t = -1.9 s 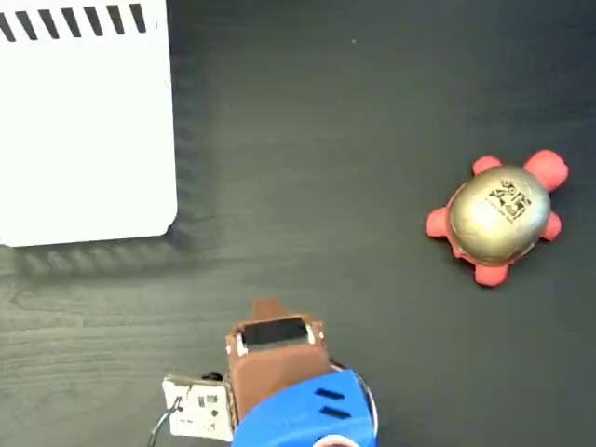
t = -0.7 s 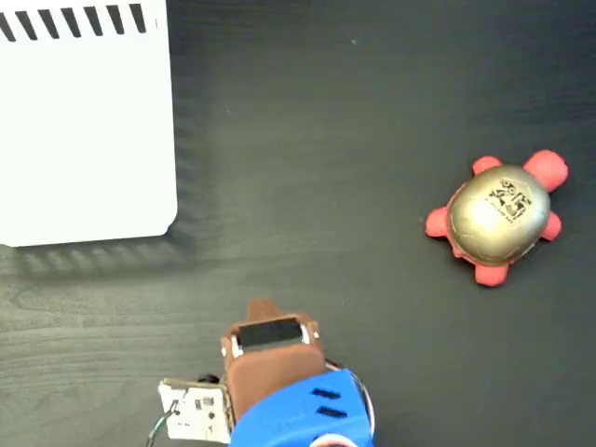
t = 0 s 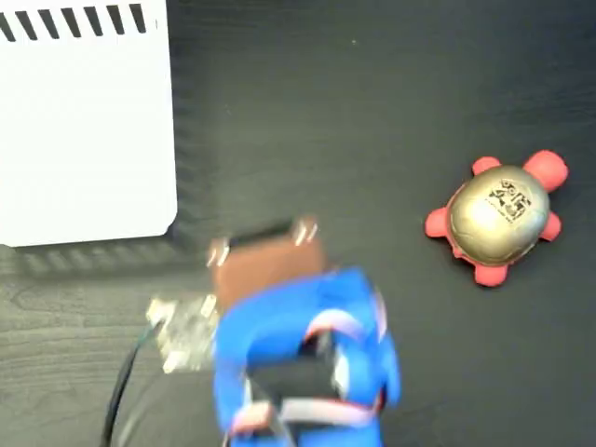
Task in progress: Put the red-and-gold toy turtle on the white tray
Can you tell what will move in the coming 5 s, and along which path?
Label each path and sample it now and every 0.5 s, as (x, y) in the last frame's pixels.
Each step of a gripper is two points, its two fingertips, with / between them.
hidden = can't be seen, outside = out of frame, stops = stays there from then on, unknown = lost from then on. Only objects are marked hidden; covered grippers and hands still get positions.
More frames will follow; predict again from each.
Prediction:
red-and-gold toy turtle: (500, 215) (500, 215) (500, 215) (500, 215) (500, 215) (500, 215) (500, 215) (500, 215) (504, 205) (508, 193) (513, 181)
brown robot gripper: (266, 266)/(269, 277) (369, 207)/(375, 223) (454, 172)/(467, 199) (476, 173)/(504, 221) (480, 168)/(524, 238) (478, 168)/(521, 246) (478, 173)/(520, 249) (478, 177)/(518, 251) (483, 169)/(522, 242) (490, 158)/(526, 230) (496, 147)/(531, 218)

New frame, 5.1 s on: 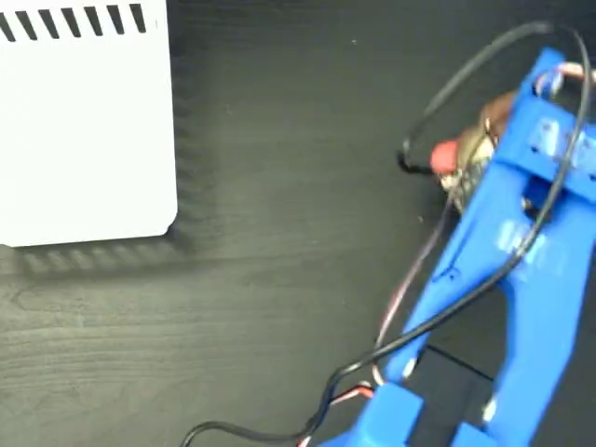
red-and-gold toy turtle: (517, 156) (471, 73) (191, 26) (75, 100) (77, 101) (75, 98) (70, 102) stops
brown robot gripper: (497, 122)/(535, 192) (454, 40)/(483, 112) (164, 0)/(200, 64) (49, 62)/(84, 145) (51, 62)/(85, 147) (46, 53)/(83, 146) (38, 46)/(76, 148) (34, 45)/(73, 146) (34, 47)/(74, 141) (217, 36)/(237, 120) (260, 107)/(272, 169)

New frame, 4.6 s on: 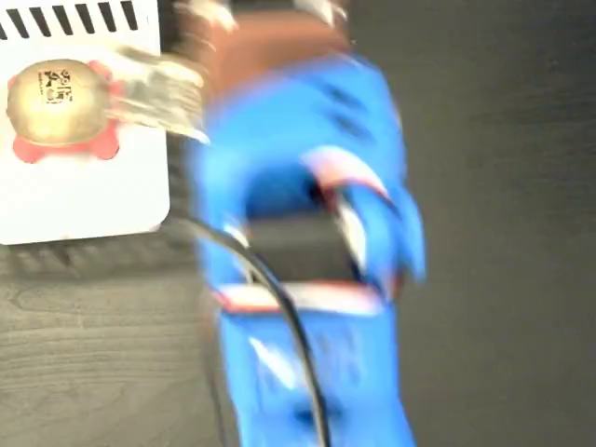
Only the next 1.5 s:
brown robot gripper: (253, 34)/(269, 115) (261, 126)/(272, 183) (269, 218)/(275, 250) (276, 291)/(277, 304)

